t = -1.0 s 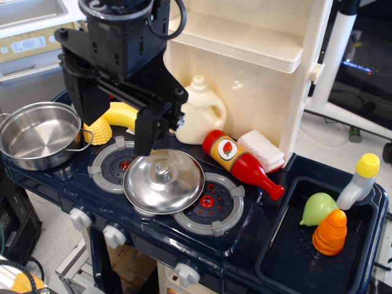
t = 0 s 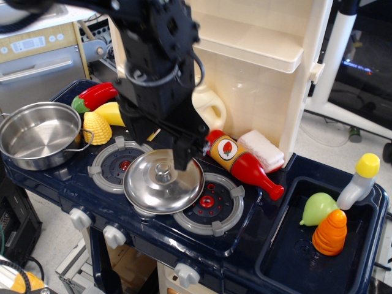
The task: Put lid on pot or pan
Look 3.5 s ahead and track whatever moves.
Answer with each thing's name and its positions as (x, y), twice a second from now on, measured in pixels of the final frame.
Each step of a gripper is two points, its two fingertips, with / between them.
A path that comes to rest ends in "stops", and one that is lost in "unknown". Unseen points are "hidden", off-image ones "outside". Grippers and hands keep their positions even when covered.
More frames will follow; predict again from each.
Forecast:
round steel lid: (164, 181) (164, 181) (164, 181) (155, 177) (113, 153) (66, 124) (49, 121) (43, 124)
black robot gripper: (140, 144)/(181, 169) (138, 160)/(175, 184) (142, 171)/(169, 189) (146, 171)/(158, 177) (105, 145)/(117, 152) (59, 118)/(71, 124) (37, 107)/(51, 118) (26, 101)/(40, 118)

